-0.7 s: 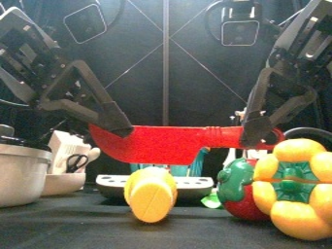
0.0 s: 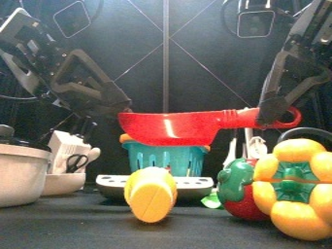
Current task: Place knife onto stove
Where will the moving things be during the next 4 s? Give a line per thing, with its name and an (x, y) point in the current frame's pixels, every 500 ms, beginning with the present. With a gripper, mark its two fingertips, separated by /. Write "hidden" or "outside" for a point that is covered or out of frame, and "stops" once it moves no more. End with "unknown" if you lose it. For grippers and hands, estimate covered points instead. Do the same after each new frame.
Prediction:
red toy knife: (207, 126) (228, 121) (248, 116) (256, 117) (217, 137) (186, 155) (186, 163) (187, 167) (189, 172)
left gripper: (130, 104)/(127, 113) (121, 96)/(120, 106) (113, 88)/(113, 100) (106, 82)/(108, 94) stops
right gripper: (263, 124)/(265, 126) (283, 116)/(285, 119) (304, 109)/(306, 111) (310, 107)/(313, 110) (261, 131)/(264, 133) (222, 152)/(225, 154) (218, 158)/(223, 161) (215, 159)/(225, 162) (212, 160)/(229, 164)

